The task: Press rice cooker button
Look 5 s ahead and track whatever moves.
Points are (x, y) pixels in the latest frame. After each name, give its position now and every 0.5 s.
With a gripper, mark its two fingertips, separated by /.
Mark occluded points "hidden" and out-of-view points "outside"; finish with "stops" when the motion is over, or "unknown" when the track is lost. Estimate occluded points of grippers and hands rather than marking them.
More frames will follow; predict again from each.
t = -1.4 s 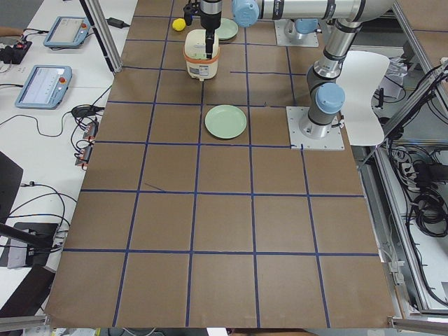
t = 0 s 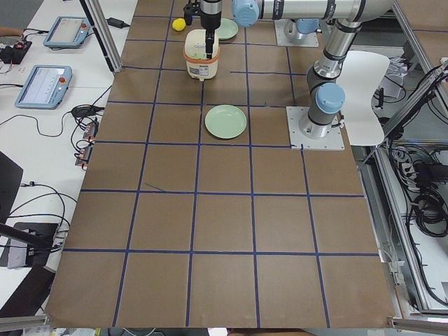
left gripper: outside outside (203, 12)/(204, 12) (203, 14)/(204, 14) (203, 18)/(204, 18) (202, 21)/(204, 21) (202, 25)/(203, 25) (202, 29)/(203, 29) (202, 32)/(203, 32) (202, 31)/(203, 31) (202, 27)/(203, 27)

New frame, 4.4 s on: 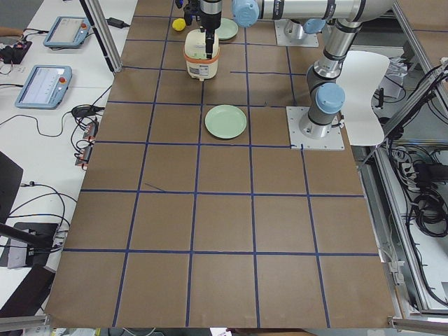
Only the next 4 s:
left gripper: (202, 32)/(203, 32) (202, 28)/(203, 28) (202, 23)/(203, 23) (202, 18)/(204, 18) outside outside outside outside outside

